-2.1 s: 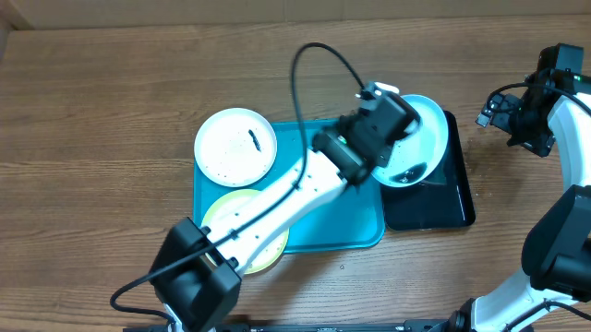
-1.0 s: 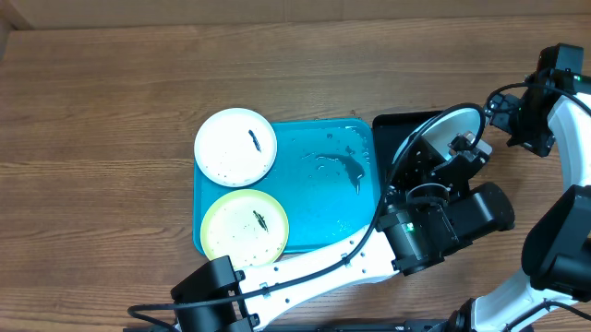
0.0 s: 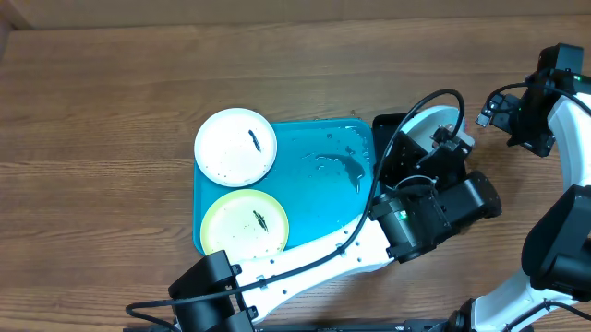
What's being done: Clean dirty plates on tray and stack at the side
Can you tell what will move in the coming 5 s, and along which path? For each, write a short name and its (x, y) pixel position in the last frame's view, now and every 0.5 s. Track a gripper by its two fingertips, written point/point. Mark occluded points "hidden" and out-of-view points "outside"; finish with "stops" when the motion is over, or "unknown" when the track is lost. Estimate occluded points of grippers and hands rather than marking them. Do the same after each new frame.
light blue plate: (428, 137) (412, 165) (361, 157) (216, 126) (122, 139) (99, 168) (102, 166) (125, 155) (131, 151) stops
robot's left gripper: (399, 134)/(399, 134) (390, 145)/(390, 145) (334, 130)/(334, 130) (176, 116)/(176, 116) (69, 174)/(69, 174) (67, 196)/(67, 196) (70, 194)/(70, 193) (99, 181)/(100, 179) (112, 156)/(127, 134) (180, 154)/(203, 142) (188, 156)/(211, 147)

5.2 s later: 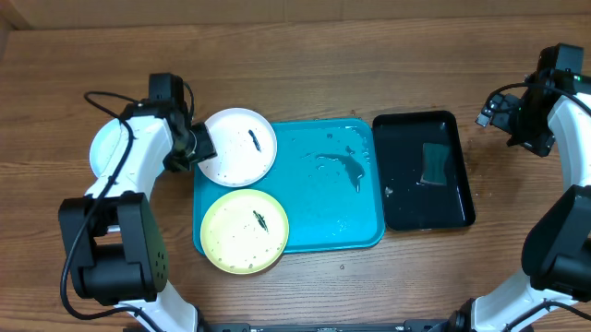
white plate: (235, 147) (236, 147) (240, 146) (244, 146) (244, 146) (244, 146) (244, 147) (245, 150) (271, 153) (299, 161) (311, 165)
robot's left gripper: (192, 161)/(211, 153) (199, 162)/(206, 159) (201, 161)/(206, 159) (228, 162)/(230, 161) (211, 156)/(236, 148) (204, 163)/(215, 159) (205, 164)/(214, 161) (205, 170)/(209, 169) (233, 164)/(233, 164) (263, 169)/(263, 169) (264, 180)/(273, 177)

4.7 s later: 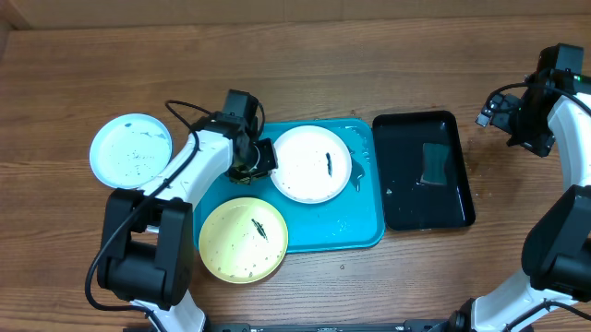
robot's left gripper: (271, 172)/(271, 171) (261, 168)/(278, 163) (259, 160)/(271, 158) (261, 162)/(270, 160) (269, 165)/(279, 164) (269, 169)/(277, 169) (273, 171)/(273, 171) stops
robot's right gripper: (480, 125)/(523, 145) (480, 125)/(523, 145) (480, 125)/(523, 145) (480, 125)/(523, 145) (462, 129)/(500, 151) (436, 138)/(470, 152) (414, 154)/(448, 160) (408, 168)/(439, 170) (416, 164)/(445, 165) (420, 168)/(440, 170) (421, 169)/(435, 170)

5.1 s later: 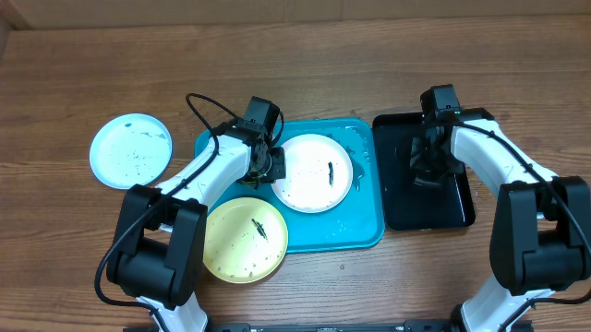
green sponge: (429, 166) (424, 171) (422, 172) (422, 172) (424, 171) (423, 169) (424, 161) (421, 167) (419, 172) (408, 176) (403, 176)
robot's right gripper: (423, 169)/(433, 169) (414, 174)/(422, 175) (408, 171)/(429, 174) (413, 170)/(433, 173) (424, 171)/(424, 171) (423, 170)/(423, 170) (424, 155)/(424, 155) (419, 160)/(420, 160) (417, 166)/(417, 166) (407, 176)/(407, 176) (403, 175)/(403, 174)

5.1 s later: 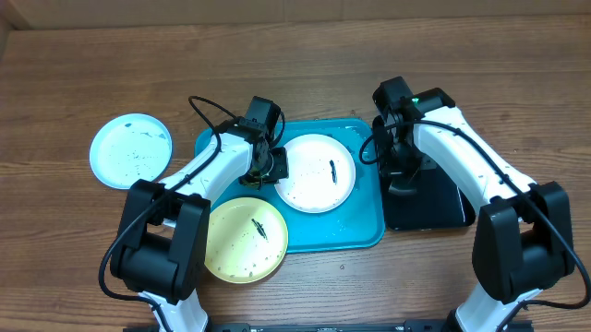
white plate: (315, 172) (315, 172) (315, 172) (315, 172) (315, 172) (308, 171) (310, 171) (311, 171) (311, 171) (311, 171) (312, 159)
green sponge: (403, 176) (404, 179) (360, 154) (339, 164) (341, 174) (327, 183) (346, 158) (387, 152) (429, 166) stops
robot's right gripper: (403, 175)/(403, 175) (404, 176)/(404, 176) (360, 142)/(360, 142) (339, 158)/(339, 158) (341, 173)/(341, 173) (318, 173)/(318, 173) (311, 156)/(311, 156) (412, 155)/(412, 155) (422, 165)/(444, 165) (453, 130)/(494, 138) (500, 132)/(545, 153)

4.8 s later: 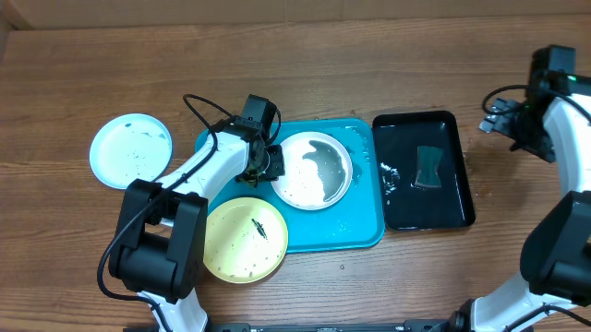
white plate: (311, 171) (314, 142) (316, 113) (365, 106) (414, 127) (429, 129) (427, 126) (427, 127) (441, 163) (391, 139) (275, 124)
robot's left gripper: (267, 175)/(274, 174) (273, 172)/(273, 172) (266, 124)/(266, 124) (324, 101)/(324, 101) (378, 120)/(378, 121) (404, 120)/(404, 120) (402, 118)/(402, 118) (403, 119)/(403, 119) (402, 157)/(403, 157) (369, 157)/(370, 157) (229, 116)/(229, 116)

